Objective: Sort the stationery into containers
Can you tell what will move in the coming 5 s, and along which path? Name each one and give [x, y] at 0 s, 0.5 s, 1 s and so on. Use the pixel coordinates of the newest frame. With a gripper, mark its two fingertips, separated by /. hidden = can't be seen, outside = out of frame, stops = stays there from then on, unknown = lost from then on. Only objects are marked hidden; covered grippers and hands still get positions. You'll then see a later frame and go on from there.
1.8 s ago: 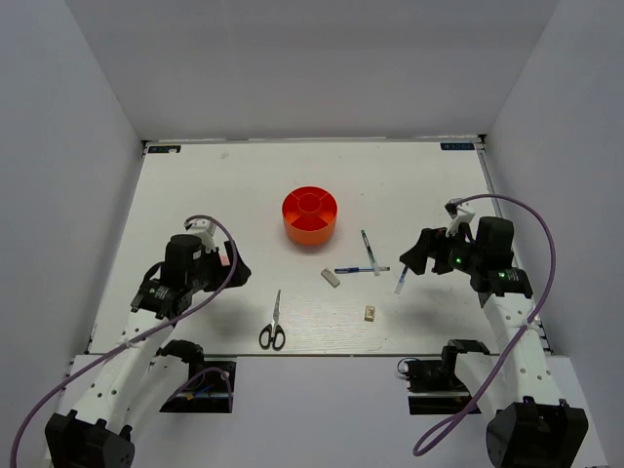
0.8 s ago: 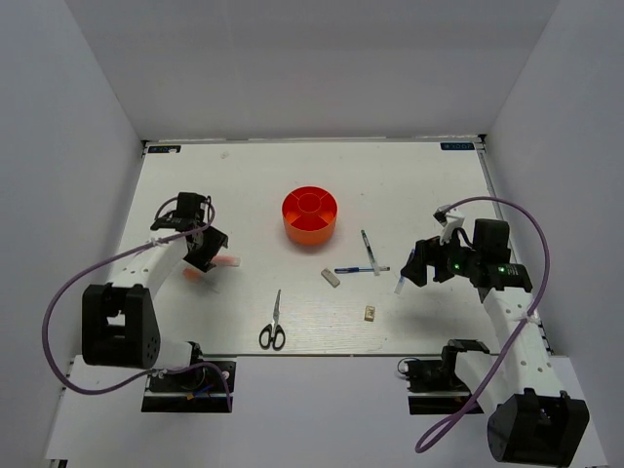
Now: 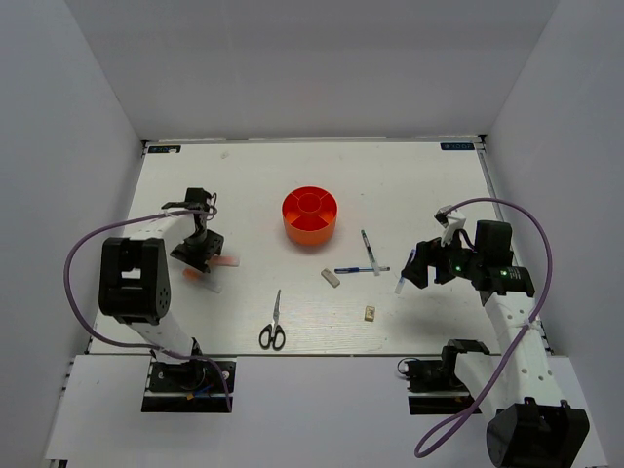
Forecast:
yellow highlighter with pink cap: [219, 260] [216, 263] [252, 220] hidden hidden hidden hidden hidden [291, 207] stops
robot's left gripper: [207, 271]/[216, 255] [204, 264]/[208, 257] [230, 214]/[236, 210] [276, 174]/[284, 174] [285, 172]/[292, 173] [285, 182]/[292, 182] [282, 185]/[296, 185] [275, 194]/[275, 194] [193, 281]/[208, 264] [192, 285]/[206, 269] [195, 279]/[199, 273]
robot's right gripper: [403, 271]/[425, 261] [403, 271]/[426, 262] [409, 269]/[421, 264] [414, 267]/[414, 267] [414, 267]/[414, 267] [415, 267]/[415, 267] [415, 267]/[415, 267] [404, 270]/[426, 262] [411, 268]/[419, 264] stops

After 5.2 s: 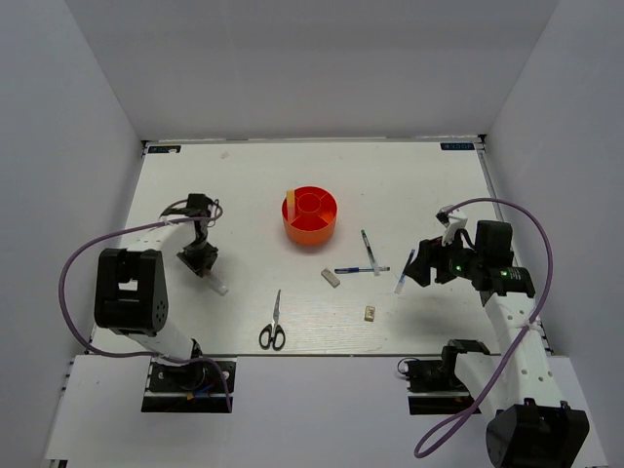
orange highlighter with clear cap: [211, 279] hidden hidden hidden hidden hidden hidden hidden [290, 206] stops
green pen with clear cap: [370, 253] [370, 253] [370, 253] [370, 253] [370, 253] [370, 253] [370, 253] [370, 253] [370, 253] [374, 253] [372, 240]
blue ballpoint pen: [362, 270] [362, 270] [362, 270] [362, 270] [362, 270] [362, 270] [362, 270] [362, 270] [362, 270] [357, 276] [353, 281]
robot's left gripper: [202, 273]/[207, 269] [270, 186]/[278, 185] [284, 179]/[291, 180] [284, 179]/[292, 179] [283, 194]/[291, 194] [275, 196]/[296, 194] [279, 189]/[294, 188] [220, 244]/[251, 241] [213, 273]/[244, 272] stops
robot's right gripper: [406, 269]/[425, 262] [416, 266]/[416, 266] [416, 266]/[416, 266] [416, 266]/[416, 266] [416, 266]/[416, 266] [416, 266]/[416, 266] [408, 269]/[424, 263] [394, 260]/[403, 257] [365, 244]/[374, 240] [365, 239]/[368, 238] [370, 240]/[370, 240]

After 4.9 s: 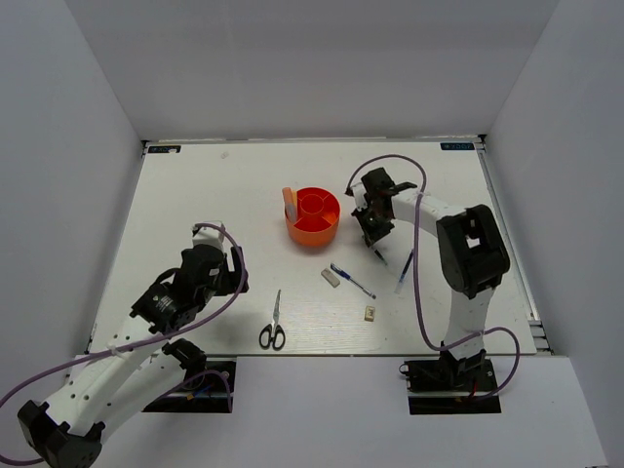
green pen with clear cap: [377, 254] [356, 198] [330, 186] [328, 197] [329, 202] stops
blue pen with clear cap: [405, 271] [405, 271] [405, 271] [405, 271] [405, 271] [405, 271] [405, 271] [403, 270] [399, 267] [358, 206] [325, 184]
robot's left gripper: [215, 273]/[245, 272] [218, 274]/[247, 274] [220, 276]/[250, 277] [220, 276]/[250, 277] [221, 276]/[250, 277] [229, 277]/[249, 278] [227, 278]/[255, 279] stops
robot's right gripper: [369, 243]/[369, 243] [347, 182]/[347, 182] [325, 169]/[325, 169] [324, 181]/[324, 181] [326, 188]/[335, 184] [386, 226]/[400, 225] [403, 262]/[411, 262] [407, 264]/[414, 264] [403, 260]/[403, 260] [351, 185]/[351, 185] [322, 173]/[322, 173]

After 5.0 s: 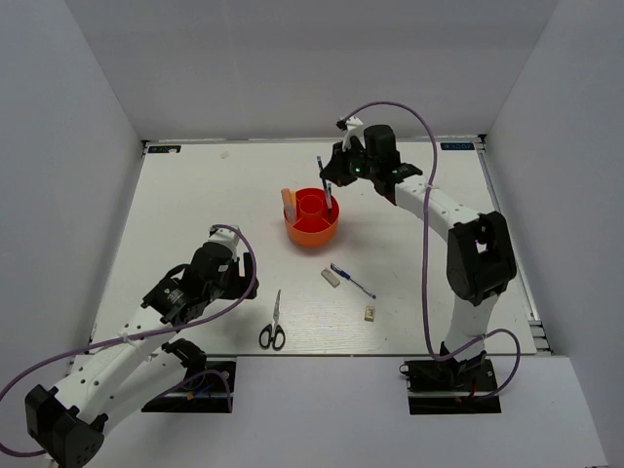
blue pen with clear cap: [325, 183] [326, 199] stops
blue ballpoint pen: [353, 281] [353, 281] [353, 281] [353, 281] [353, 281] [353, 281] [354, 277] [355, 253] [328, 210] [300, 202] [292, 210]
robot's right gripper: [322, 173]/[322, 173] [320, 191]/[328, 186] [342, 184]/[342, 184] [350, 270]/[355, 261] [346, 270]/[350, 261] [344, 276]/[349, 267] [341, 272]/[342, 271] [351, 266]/[351, 266] [319, 185]/[319, 185] [278, 204]/[278, 204] [287, 202]/[287, 202]

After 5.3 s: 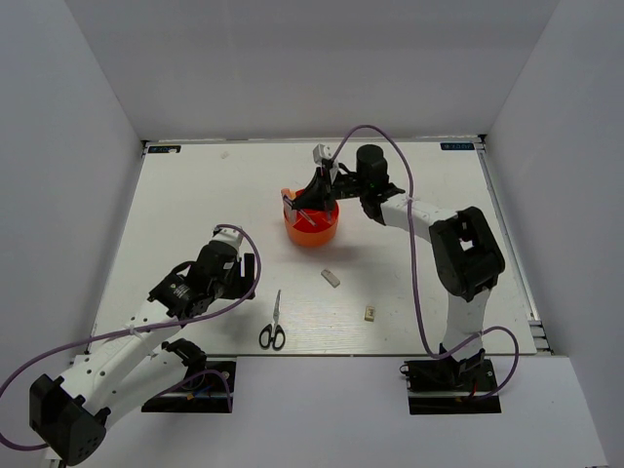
blue ballpoint pen: [298, 212] [303, 227] stops
black-handled scissors: [274, 323] [274, 323] [274, 323] [274, 323] [274, 323] [274, 323] [274, 323] [277, 319] [280, 313] [275, 312] [284, 287]
robot's left gripper: [227, 281]/[254, 283] [227, 281]/[254, 284] [248, 294]/[252, 295] [248, 308]/[266, 313] [251, 330]/[259, 332] [255, 337]/[264, 340] [259, 335]/[266, 337] [267, 326]/[273, 327] [270, 321]/[274, 322] [269, 319]/[269, 319] [274, 315]/[274, 315]
robot's right gripper: [291, 203]/[291, 203] [301, 217]/[300, 212] [308, 209]/[308, 209] [349, 261]/[358, 251] [362, 279]/[371, 269] [365, 277]/[374, 268] [368, 275]/[377, 266] [370, 273]/[379, 264] [372, 270]/[381, 263] [374, 268]/[383, 261] [377, 265]/[386, 259]

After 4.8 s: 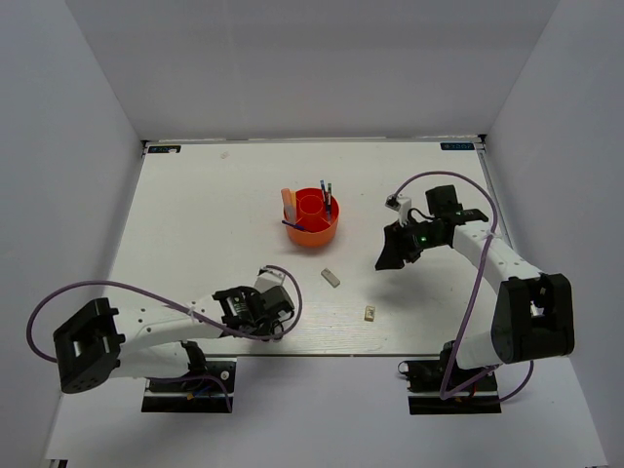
black-handled scissors: [273, 315] [303, 240] [317, 209] [321, 202] [320, 207] [321, 207] [323, 204] hidden [324, 205] stops
robot's left gripper: [261, 325]/[261, 325] [300, 255]/[300, 255] [318, 211]/[318, 211] [322, 204]/[322, 204] [317, 215]/[317, 215] [314, 216]/[315, 213] [318, 202]/[318, 201] [314, 268]/[333, 268] [301, 288]/[320, 288] [315, 286]/[333, 284] [319, 281]/[337, 274]
robot's right gripper: [376, 266]/[385, 260] [378, 263]/[387, 257] [380, 263]/[389, 257] [382, 264]/[391, 258] [383, 263]/[391, 258] [384, 263]/[392, 258] [383, 265]/[397, 256] [390, 271]/[390, 271] stops

